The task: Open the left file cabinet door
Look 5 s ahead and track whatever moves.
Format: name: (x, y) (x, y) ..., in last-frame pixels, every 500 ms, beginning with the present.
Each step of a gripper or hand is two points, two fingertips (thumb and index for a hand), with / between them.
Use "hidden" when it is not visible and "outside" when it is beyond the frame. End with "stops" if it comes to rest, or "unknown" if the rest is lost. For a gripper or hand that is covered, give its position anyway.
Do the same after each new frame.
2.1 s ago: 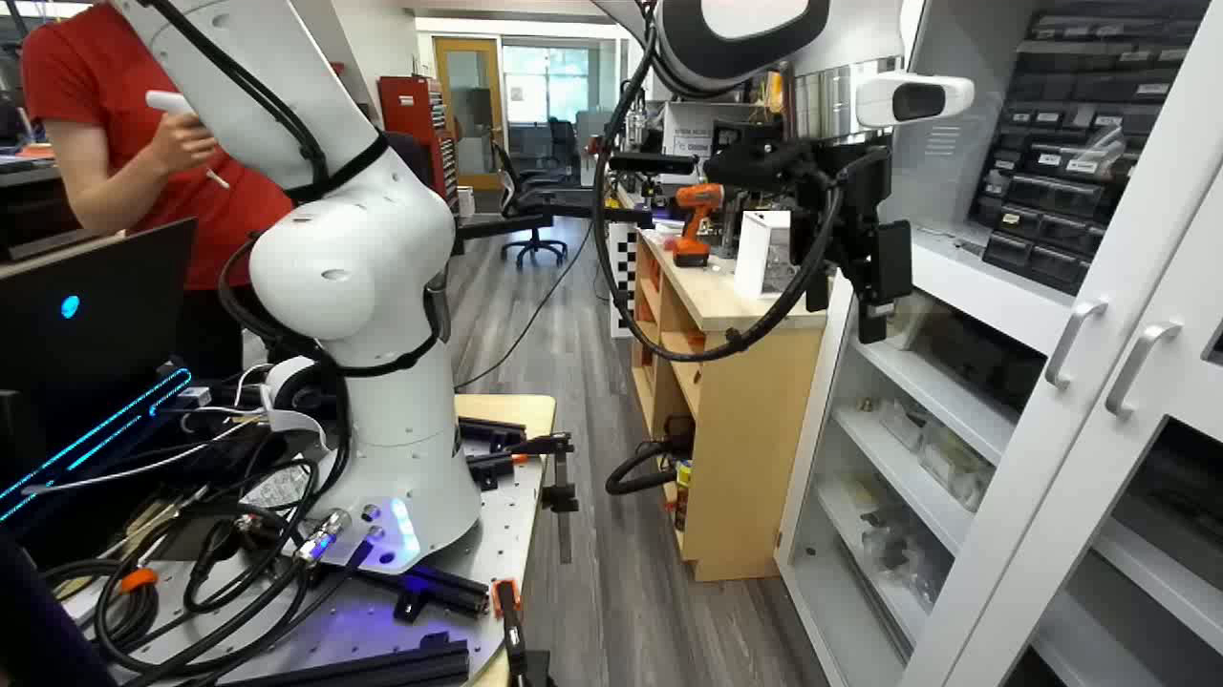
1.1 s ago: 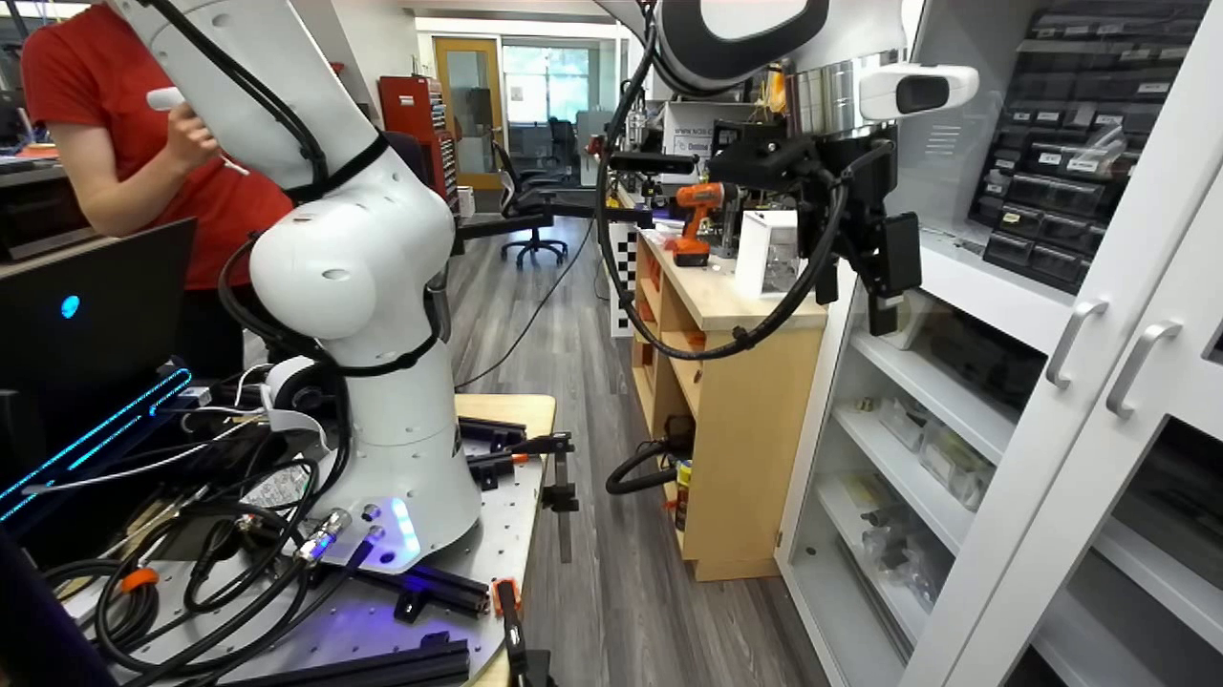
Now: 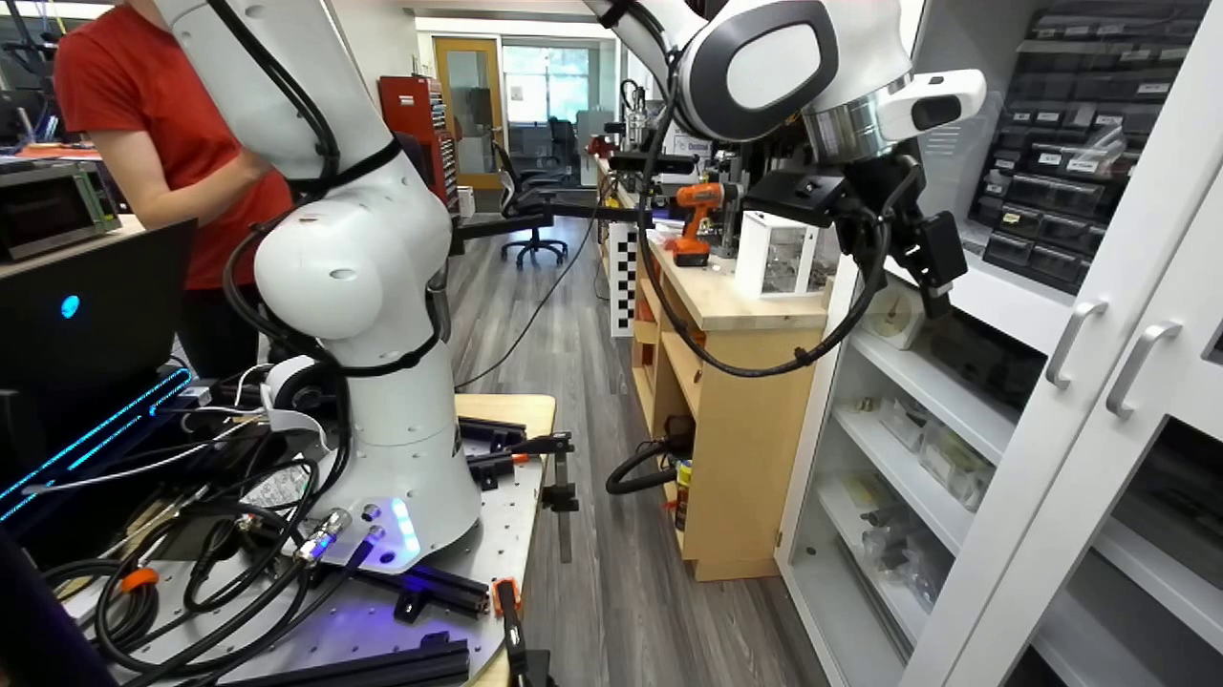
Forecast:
white handheld controller: hidden hidden hidden (261, 103) (275, 109) (287, 111) (303, 114) (305, 119) (304, 120) (303, 121) (290, 117)
human hand: (266, 128)/(279, 139) (309, 139)/(322, 150) (294, 126)/(307, 137) (273, 103)/(286, 114) (289, 109)/(302, 119) (302, 112)/(317, 123) (310, 112)/(326, 125) (313, 114)/(329, 125) (314, 114)/(330, 122) (315, 113)/(330, 120) (302, 109)/(317, 115)
gripper: (938, 313)/(880, 290) (968, 311)/(914, 287) (997, 317)/(944, 292) (999, 318)/(946, 292) (1003, 332)/(951, 305) (1031, 328)/(975, 301) (1056, 329)/(997, 301) (1075, 333)/(1014, 305) (1095, 340)/(1028, 312) (1090, 342)/(1049, 326) (1080, 340)/(1068, 335)

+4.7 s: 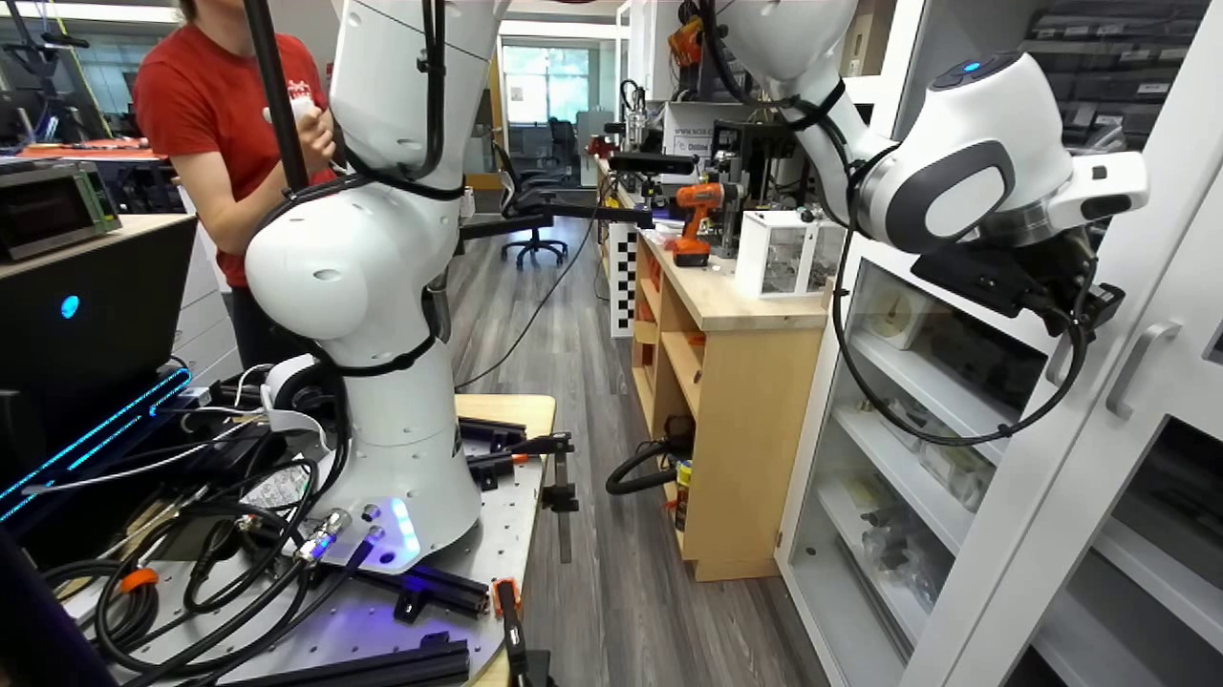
white-framed glass cabinet door: (994, 332) (990, 332) (987, 332) (967, 332) (947, 332) (926, 332) (902, 332) (877, 332) (858, 332) stops
white handheld controller: (302, 122) (280, 112) (259, 102) (248, 83) (236, 63) (222, 44) (208, 28) (199, 17) hidden hidden hidden
human hand: (315, 113)/(331, 118) (290, 105)/(306, 113) (265, 98)/(280, 108) (254, 77)/(269, 87) (244, 58)/(259, 66) (233, 39)/(248, 47) (220, 24)/(236, 31) (208, 16)/(226, 23) (199, 19)/(216, 26) (178, 23)/(195, 29) (148, 17)/(166, 23)
gripper: (1085, 342)/(1060, 331) (1080, 340)/(1068, 335) (1067, 340)/(1055, 335) (1034, 340)/(1024, 335) (1003, 338)/(995, 333) (964, 335)/(957, 330) (914, 330)/(908, 326) (872, 325)/(866, 321) (841, 316)/(830, 311) (850, 277)/(816, 267) (837, 271)/(797, 257)

